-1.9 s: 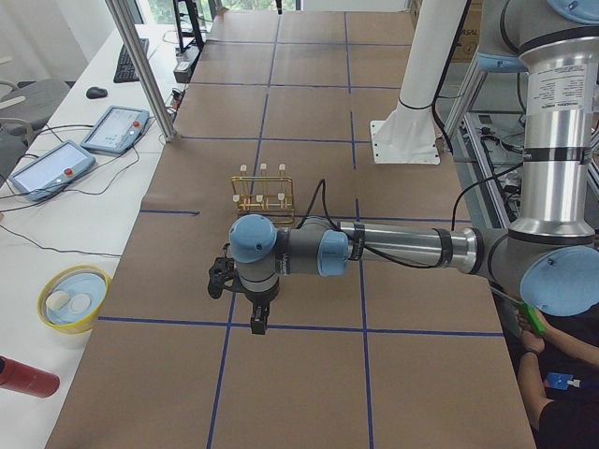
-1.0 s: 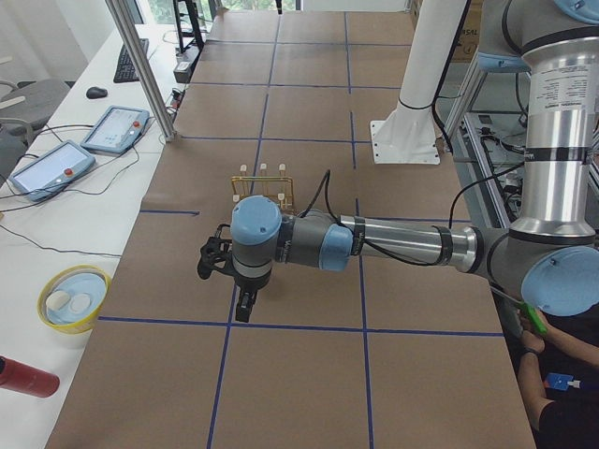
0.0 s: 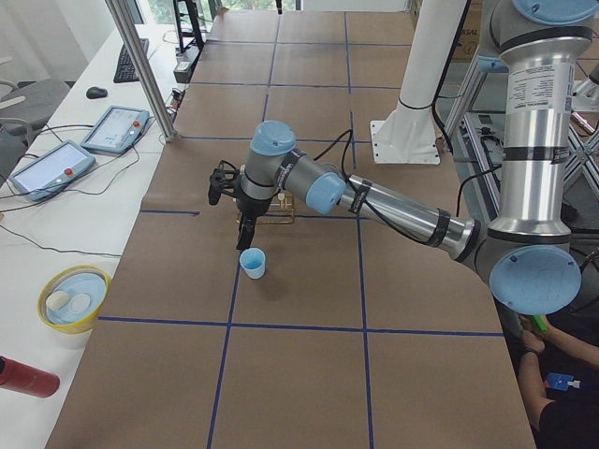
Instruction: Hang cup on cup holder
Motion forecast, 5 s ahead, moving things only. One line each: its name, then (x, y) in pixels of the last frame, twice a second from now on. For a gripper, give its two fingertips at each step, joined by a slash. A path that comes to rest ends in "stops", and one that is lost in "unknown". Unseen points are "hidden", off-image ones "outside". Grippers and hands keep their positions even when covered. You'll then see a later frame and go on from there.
robot's left gripper: (239, 250)/(244, 223) (253, 246)/(254, 220) (266, 261)/(264, 235) (268, 264)/(264, 238) (270, 268)/(263, 244) (268, 268)/(261, 244) (264, 270)/(257, 247) (259, 273)/(251, 250) (256, 276)/(249, 253) (256, 281)/(248, 259) (256, 283)/(249, 261)

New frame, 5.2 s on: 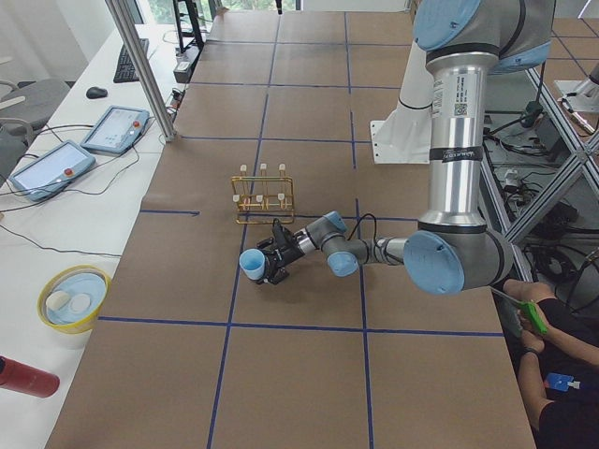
light blue cup: (253, 263) (252, 264) (251, 266) (245, 262) (236, 250) (241, 221) (246, 195) (253, 178) (258, 175) (263, 174) (268, 176)
robot's left gripper: (256, 283)/(249, 261) (256, 283)/(249, 261) (254, 283)/(248, 262) (247, 280)/(242, 264) (237, 266)/(232, 249) (241, 236)/(238, 215) (244, 200)/(241, 179) (251, 177)/(244, 161) (256, 170)/(247, 162) (261, 169)/(250, 166) (269, 173)/(260, 174)

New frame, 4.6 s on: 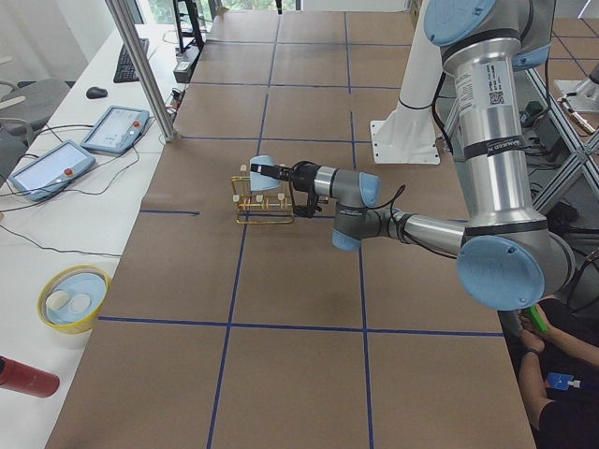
light blue cup: (264, 174) (269, 176) (274, 178) (279, 180) (279, 181) (280, 181) (280, 182) (280, 184) (280, 186) (282, 204) (283, 205)
robot's left gripper: (262, 170)/(251, 167) (270, 173)/(261, 175) (274, 171)/(267, 179) (276, 170)/(272, 182) (277, 169)/(274, 182) (277, 171)/(273, 183) (277, 173)/(273, 185) (277, 175)/(273, 187) (277, 177)/(273, 189) (280, 174)/(275, 190) (280, 168)/(274, 184)

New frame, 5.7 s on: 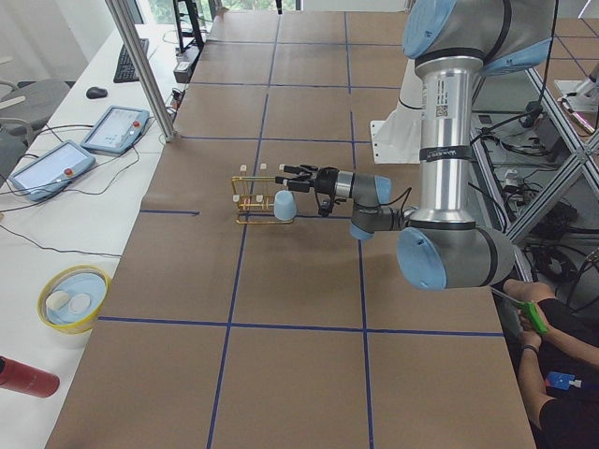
robot's left gripper: (283, 169)/(275, 179) (273, 168)/(265, 168) (255, 164)/(247, 152) (231, 173)/(225, 148) (202, 192)/(195, 160) (180, 215)/(174, 180) (191, 255)/(186, 222) (211, 291)/(209, 259) (231, 315)/(237, 282) (257, 337)/(260, 302) (266, 339)/(269, 304)

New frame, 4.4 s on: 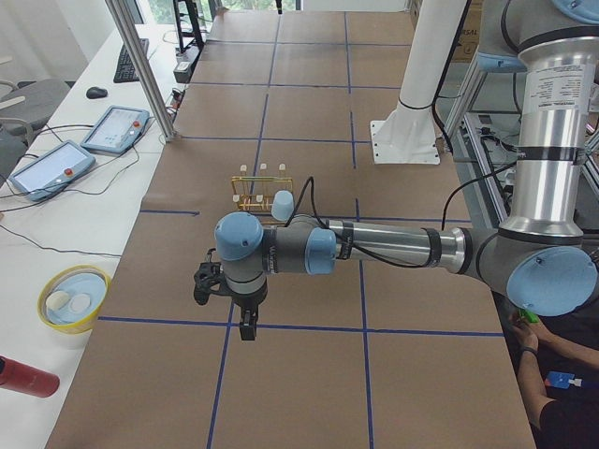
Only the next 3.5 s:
robot's left gripper: (252, 334)/(256, 300) (266, 340)/(268, 304) (267, 335)/(272, 300) (267, 331)/(272, 296) stops

